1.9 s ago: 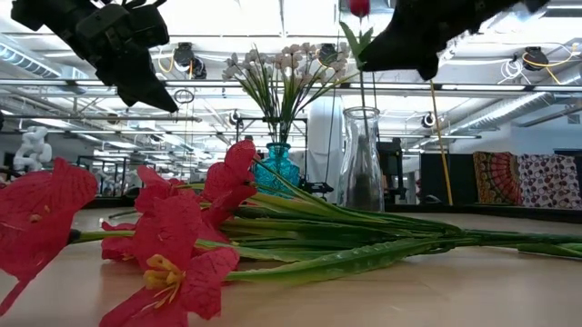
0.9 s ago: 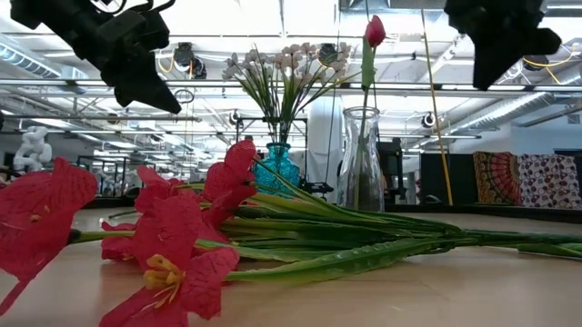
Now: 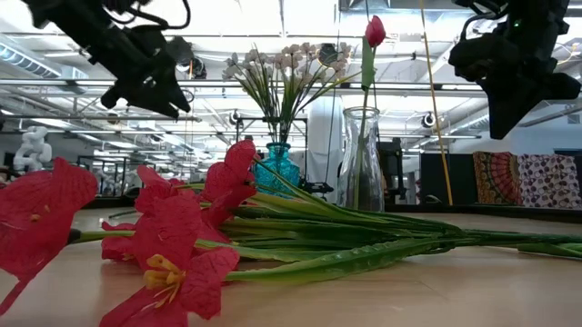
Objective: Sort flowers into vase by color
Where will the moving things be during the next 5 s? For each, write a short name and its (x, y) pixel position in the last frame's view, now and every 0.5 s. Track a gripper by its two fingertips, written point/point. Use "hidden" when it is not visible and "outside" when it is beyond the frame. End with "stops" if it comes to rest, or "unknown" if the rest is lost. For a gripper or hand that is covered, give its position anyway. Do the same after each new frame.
sparse bunch of red flowers: hidden hidden hidden hidden hidden hidden hidden hidden (223, 18) (273, 9) (338, 11)
robot's left gripper: (178, 114)/(189, 109) (158, 167)/(172, 165) (142, 199)/(156, 200) (149, 200)/(164, 200) (143, 217)/(157, 218) (146, 219)/(147, 219) (133, 166)/(134, 166) (174, 81)/(176, 79) (220, 3)/(221, 1) outside outside
robot's right gripper: (496, 139)/(496, 139) (494, 139)/(494, 139) (485, 137)/(485, 137) (477, 135)/(477, 135) (476, 134)/(476, 134) (475, 134)/(475, 134) (472, 134)/(472, 134) (527, 165)/(527, 165) (518, 161)/(518, 161) (514, 170)/(514, 170) (512, 169)/(512, 169)

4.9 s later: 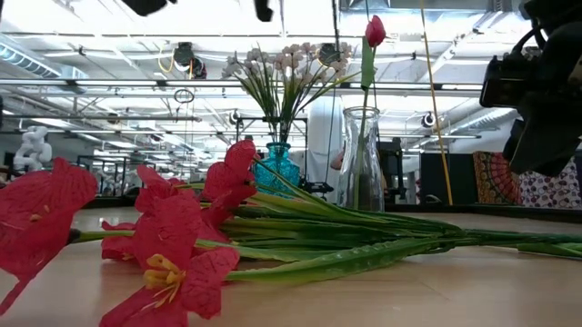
sparse bunch of red flowers: (335, 9) (349, 18) (363, 35) (377, 64) (388, 80) stops
robot's left gripper: outside outside (366, 26)/(367, 25) (363, 61)/(370, 52) (363, 54)/(372, 44) (333, 77)/(339, 69) (275, 115)/(280, 107) (201, 144)/(201, 144) (176, 138)/(176, 138) (177, 138)/(178, 137) (195, 128)/(200, 119)
robot's right gripper: (513, 170)/(513, 170) (510, 166)/(510, 166) (510, 166)/(510, 166) (510, 166)/(510, 166) (510, 166)/(510, 166) (501, 165)/(501, 165) (490, 165)/(490, 165) (484, 142)/(484, 142) (517, 109)/(517, 109) outside outside

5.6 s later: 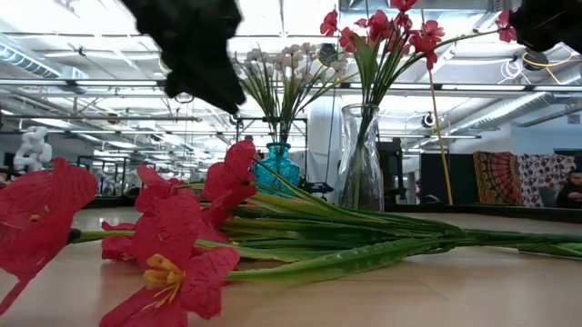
red tulip: hidden hidden hidden hidden hidden (354, 7) (350, 9) (353, 33) (365, 69) (367, 79) (368, 88)
robot's left gripper: (236, 111)/(243, 103) (270, 147)/(280, 140) (255, 218)/(267, 217) (256, 211)/(257, 211) outside outside outside outside (380, 7)/(380, 7) (378, 18)/(388, 8) (347, 9)/outside

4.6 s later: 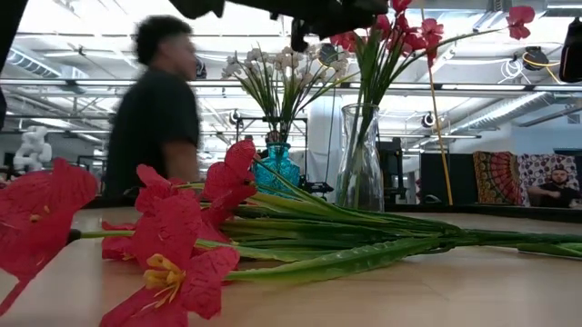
red tulip: (366, 80) (368, 90) (370, 98) (370, 98) (370, 98) (370, 98) (370, 98) (370, 98) (370, 98) (370, 98) hidden
leafy bunch of red flowers: (223, 238) (223, 238) (223, 238) (223, 238) (223, 238) (223, 238) (223, 238) (223, 238) (223, 238) (221, 233) (237, 188)
robot's left gripper: (374, 17)/(384, 6) (339, 13)/(349, 2) (283, 72)/(294, 63) (262, 92)/(275, 83) (240, 118)/(250, 113) (190, 140)/(190, 139) (132, 123)/(131, 123) (130, 119)/(129, 118) (134, 115)/(134, 115) stops
robot's right gripper: outside outside outside outside (547, 80)/(547, 80) (464, 46)/(464, 46) (394, 83)/(394, 84) (389, 144)/(389, 157) (400, 146)/(371, 161) (391, 261)/(366, 245) (367, 281)/(356, 267)

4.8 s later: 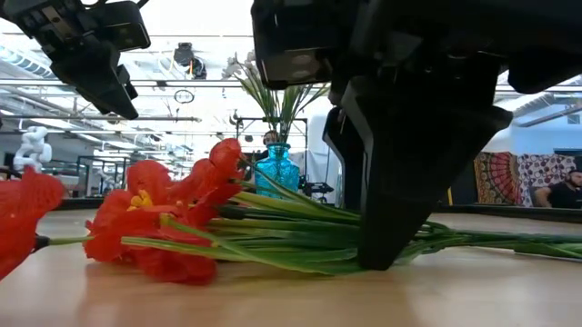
leafy bunch of red flowers: (218, 226) (266, 131) (313, 35) (327, 16) (333, 15) (339, 14) (338, 25) (335, 38) (339, 55) (345, 73) (347, 75)
robot's right gripper: (374, 283)/(356, 262) (338, 259)/(338, 258) (304, 59)/(304, 59) outside outside outside (327, 7)/(327, 7) (319, 31)/(320, 31) (317, 33)/(329, 34) (327, 51)/(341, 52) (349, 18)/(360, 24)

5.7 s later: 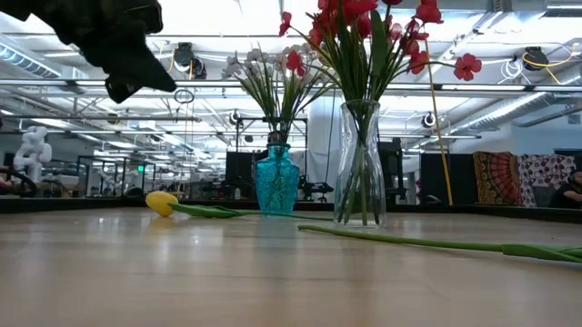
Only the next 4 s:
robot's left gripper: (173, 88)/(173, 87) (188, 114)/(195, 106) (226, 145)/(236, 136) (231, 172)/(242, 164) (216, 184)/(228, 177) (198, 194)/(209, 189) (190, 213)/(201, 208) (178, 227)/(189, 222) (181, 226)/(182, 226)
robot's right gripper: outside (548, 18)/(548, 18) (555, 128)/(555, 128) (549, 129)/(549, 129) (549, 133)/(549, 133) (527, 128)/(527, 128) (525, 124)/(525, 124) stops

